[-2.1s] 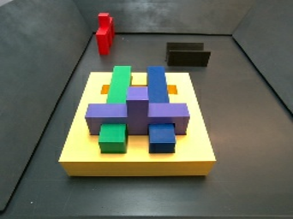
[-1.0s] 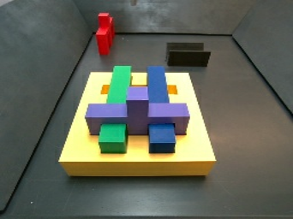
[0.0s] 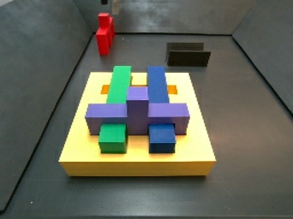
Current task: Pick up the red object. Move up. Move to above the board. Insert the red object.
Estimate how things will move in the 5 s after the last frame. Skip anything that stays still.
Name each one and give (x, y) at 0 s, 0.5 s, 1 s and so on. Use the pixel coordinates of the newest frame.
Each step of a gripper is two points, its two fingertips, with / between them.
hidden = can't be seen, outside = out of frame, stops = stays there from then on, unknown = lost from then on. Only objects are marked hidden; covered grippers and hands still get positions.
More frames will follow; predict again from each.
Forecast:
red three-legged block: (105, 34) (105, 34) (105, 34) (105, 34) (105, 34) (105, 32) (103, 32) (103, 32) (103, 26) (100, 12) (96, 1)
robot gripper: (115, 14)/(104, 4) (107, 18)/(100, 8) (104, 24)/(103, 12) (103, 27)/(105, 14) (102, 27)/(106, 15) (103, 25)/(105, 20) (101, 25)/(104, 20) (102, 25)/(104, 20) (101, 19)/(103, 14) (100, 11)/(103, 7) outside

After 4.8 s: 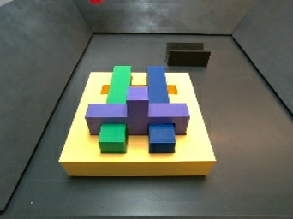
red three-legged block: (96, 1) hidden hidden (191, 2) (191, 1) (175, 5) (149, 12) (141, 24) (139, 38) (136, 51) (135, 54)

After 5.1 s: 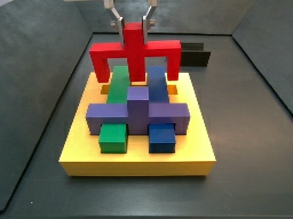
red three-legged block: (135, 54) (134, 60) (135, 62) (135, 64) (135, 66) (137, 66) stops
robot gripper: (145, 43)/(123, 45) (144, 51)/(122, 52) (144, 54)/(123, 55) (144, 56)/(123, 57) (146, 58)/(124, 59) (148, 59)/(126, 60) (149, 59)/(127, 60) (148, 59)/(127, 60) (148, 60)/(126, 62) (148, 60)/(126, 61) (150, 60)/(128, 61)

